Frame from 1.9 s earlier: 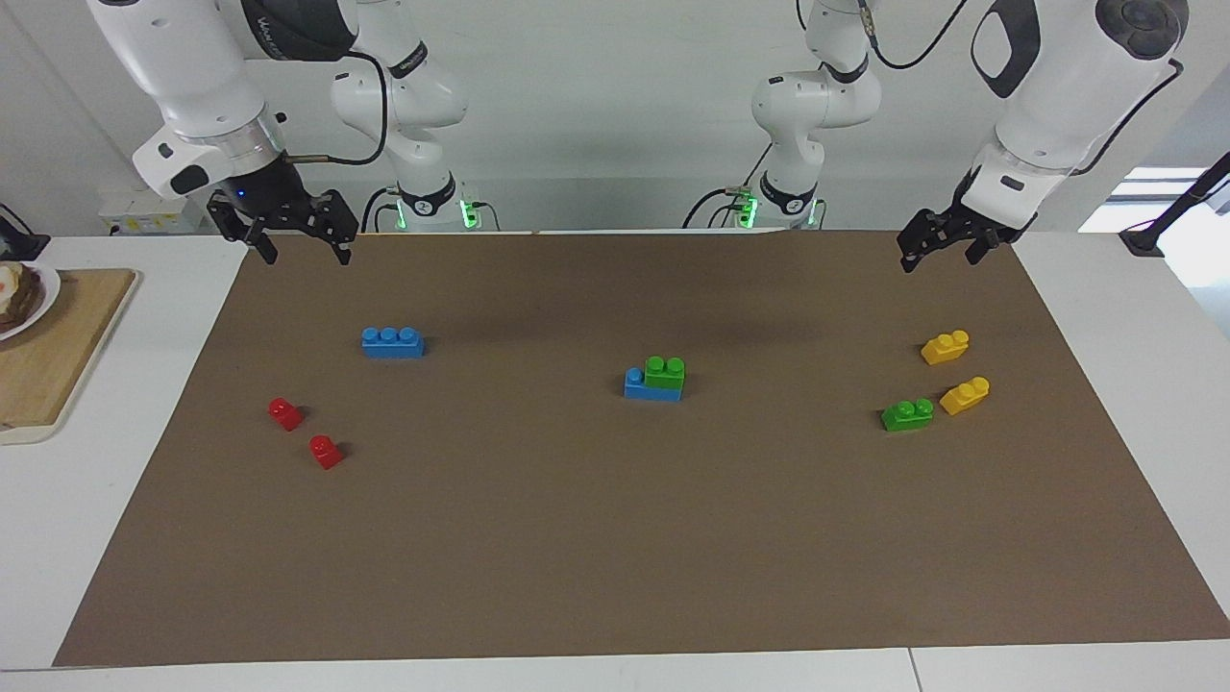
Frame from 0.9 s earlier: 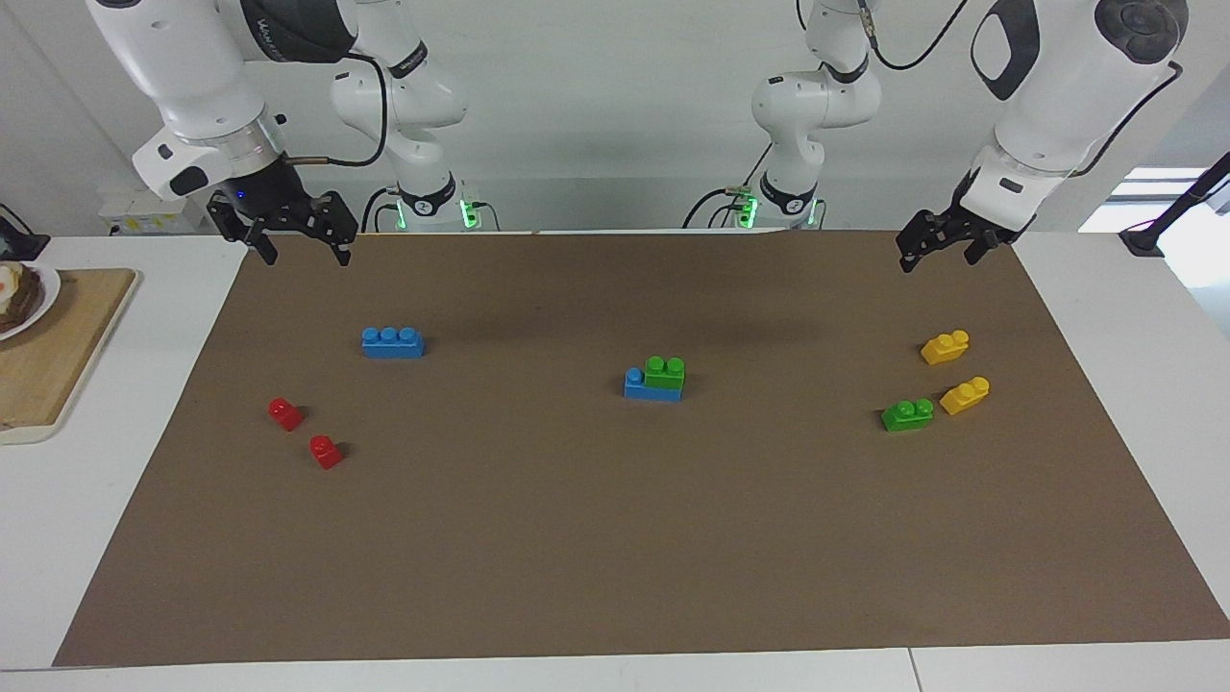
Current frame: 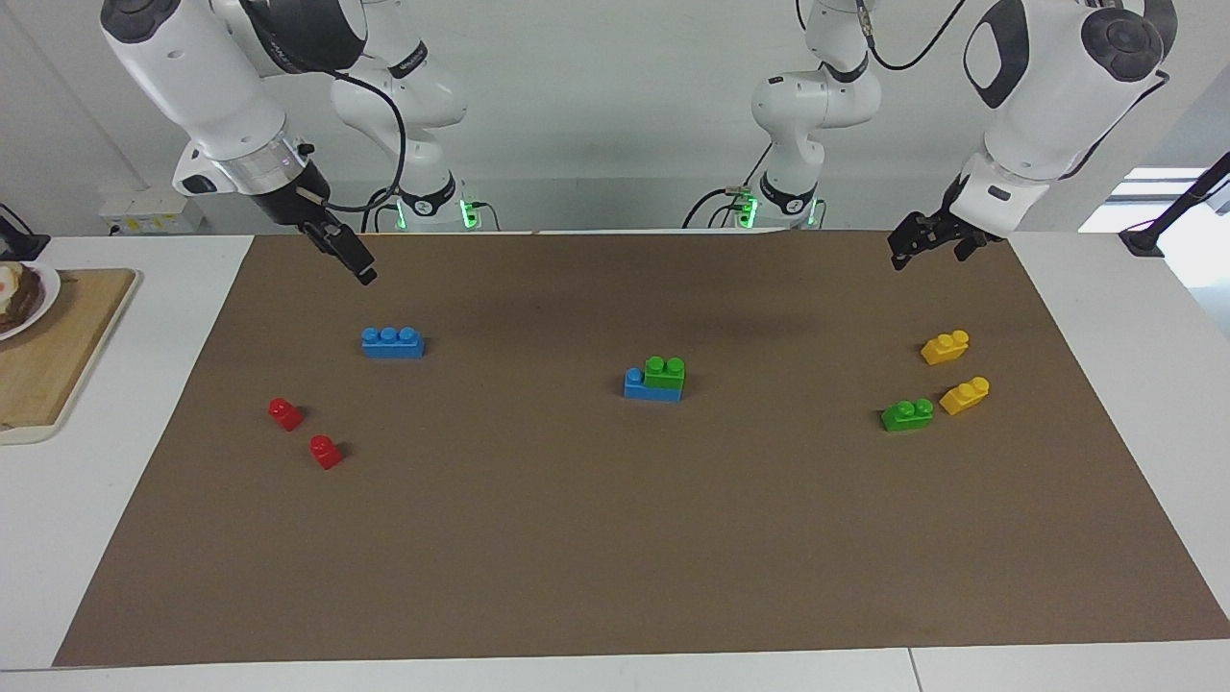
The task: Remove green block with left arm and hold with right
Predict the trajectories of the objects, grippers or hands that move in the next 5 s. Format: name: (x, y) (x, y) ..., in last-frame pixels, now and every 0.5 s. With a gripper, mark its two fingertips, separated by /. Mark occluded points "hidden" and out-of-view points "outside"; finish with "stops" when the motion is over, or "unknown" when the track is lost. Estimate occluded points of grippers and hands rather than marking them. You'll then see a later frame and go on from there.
robot's left gripper: (897, 265)/(954, 254) (852, 275)/(895, 249) (819, 293)/(839, 253) (773, 286)/(774, 241) (748, 279)/(745, 233) (707, 333)/(698, 286) (695, 352)/(686, 307) (696, 358)/(683, 313) (686, 371)/(674, 325) (678, 386)/(667, 341) (680, 392)/(667, 347)
robot's right gripper: (346, 248)/(377, 282) (417, 254)/(430, 296) (462, 282)/(471, 327) (497, 301)/(502, 349) (538, 315)/(544, 361) (569, 323)/(576, 368) (590, 327)/(597, 371) (603, 341)/(609, 385) (619, 346)/(623, 389) (623, 354)/(625, 396) (631, 359)/(633, 401)

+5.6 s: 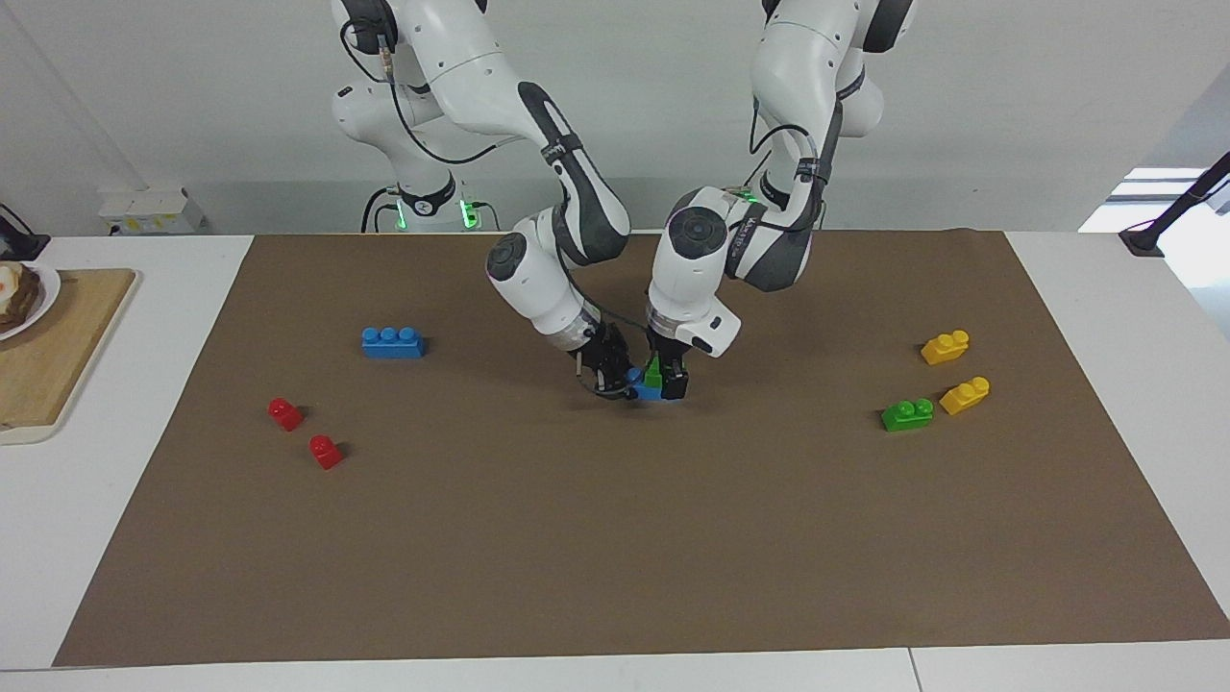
green block: (665, 373) (665, 372) (667, 369) (679, 361) (708, 341) (769, 317) (867, 298) (884, 317) (887, 337) (879, 347) (873, 348)
long blue block: (653, 386) (655, 386) (658, 384) (659, 383) (661, 384) (619, 381) (506, 377) (437, 378) (408, 385) (401, 396) (398, 404)
robot's left gripper: (667, 396)/(655, 352) (667, 396)/(655, 352) (661, 386)/(657, 368) (666, 381)/(662, 364) (710, 354)/(707, 336) (785, 310)/(790, 293) (858, 295)/(872, 284) (866, 311)/(885, 309) (871, 335)/(890, 334) (864, 344)/(882, 343) (859, 346)/(877, 345)
robot's right gripper: (634, 374)/(633, 400) (637, 379)/(637, 394) (637, 379)/(637, 394) (639, 379)/(639, 394) (640, 379)/(639, 395) (615, 374)/(614, 390) (491, 372)/(489, 390) (420, 375)/(417, 393) (386, 381)/(383, 399) (388, 396)/(386, 413) (382, 402)/(380, 418)

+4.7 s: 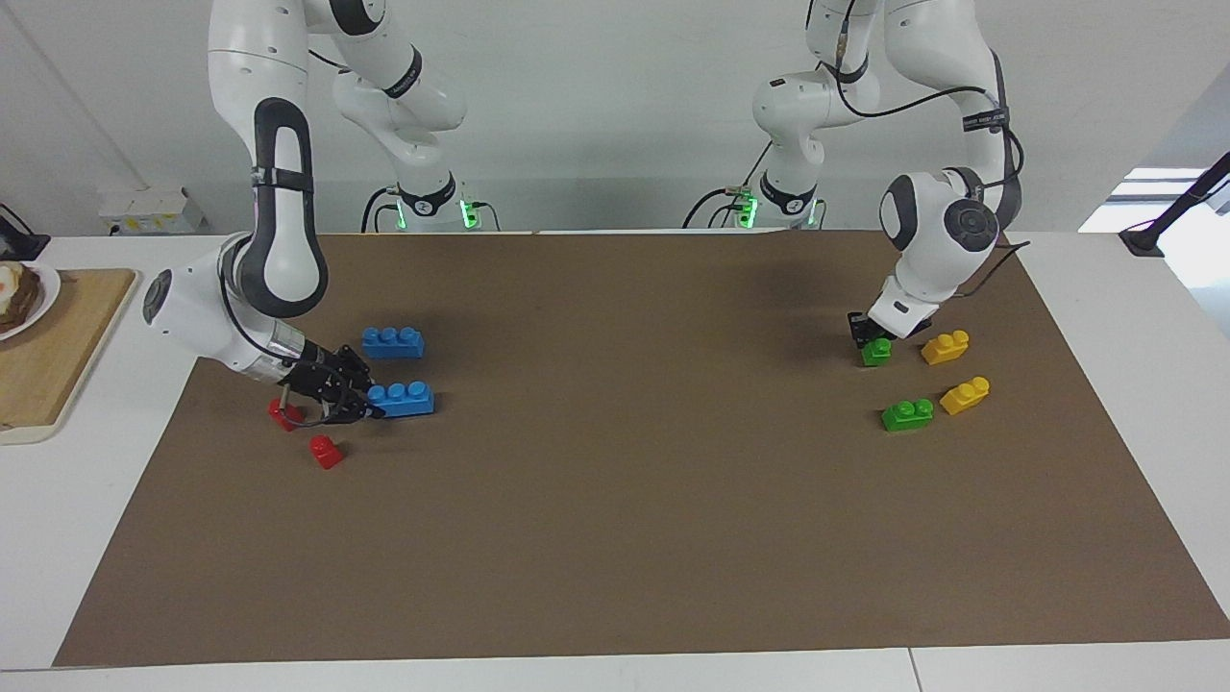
robot's left gripper: (861, 346)/(879, 345) (858, 345)/(876, 344) (849, 345)/(895, 342) (872, 329)/(922, 325) (898, 306)/(953, 301) (911, 269)/(969, 264) (902, 274)/(962, 271) (902, 272)/(962, 269) (908, 266)/(969, 262) stops
robot's right gripper: (385, 398)/(384, 414) (382, 404)/(380, 420) (382, 406)/(381, 421) (379, 399)/(379, 428) (373, 385)/(372, 420) (351, 360)/(353, 399) (344, 333)/(357, 370) (338, 293)/(372, 319) (288, 290)/(351, 298) (263, 289)/(334, 290) (263, 286)/(334, 287)

